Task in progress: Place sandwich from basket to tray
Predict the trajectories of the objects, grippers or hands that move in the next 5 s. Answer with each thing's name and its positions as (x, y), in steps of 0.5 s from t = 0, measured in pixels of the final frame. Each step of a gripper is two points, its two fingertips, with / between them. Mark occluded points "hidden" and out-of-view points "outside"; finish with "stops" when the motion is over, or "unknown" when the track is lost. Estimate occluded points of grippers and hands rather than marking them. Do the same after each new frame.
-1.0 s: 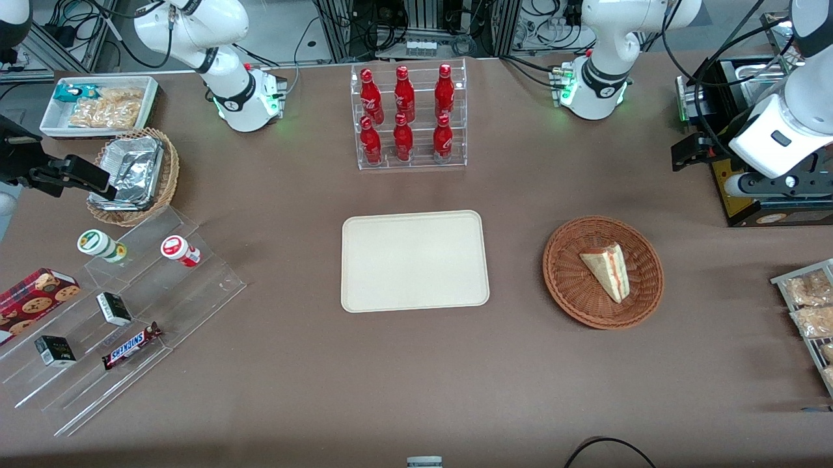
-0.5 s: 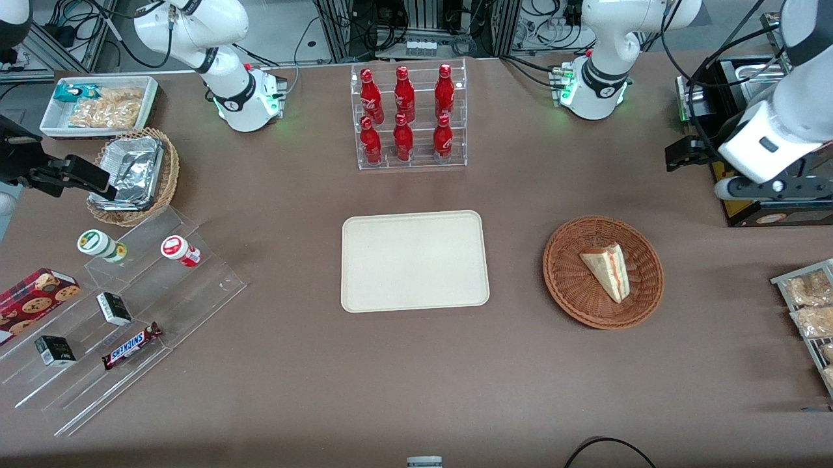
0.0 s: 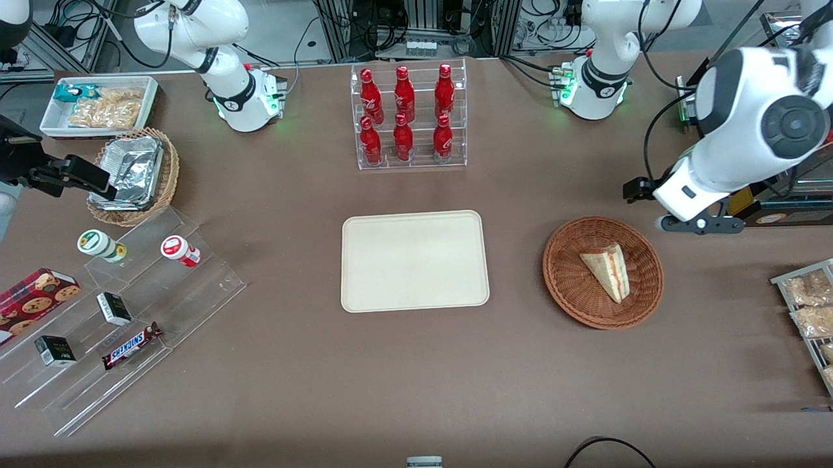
wedge sandwich: (608, 270) (608, 270) (608, 270) (608, 270) (607, 270) (596, 266) (539, 260) (464, 256) (431, 257) (420, 259) (420, 259)
gripper: (631, 199)/(676, 200) (611, 222)/(650, 218) (604, 253)/(634, 235) (599, 266)/(624, 245) (604, 265)/(615, 256) (600, 253)/(608, 250) (537, 241)/(544, 240) (465, 239)/(470, 239) (427, 241)/(432, 240) (413, 243)/(425, 241) (406, 244)/(441, 237)

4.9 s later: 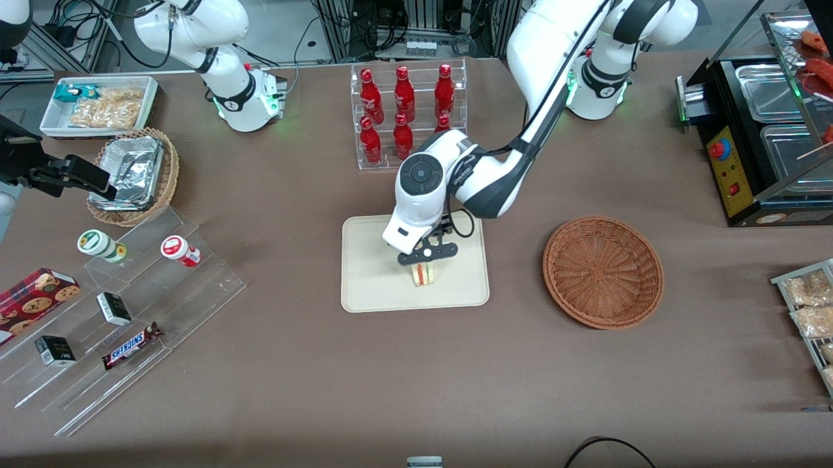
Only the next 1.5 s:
gripper: (403, 245)/(436, 238) (458, 243)/(496, 231) (514, 246)/(554, 236) (590, 221)/(635, 215)

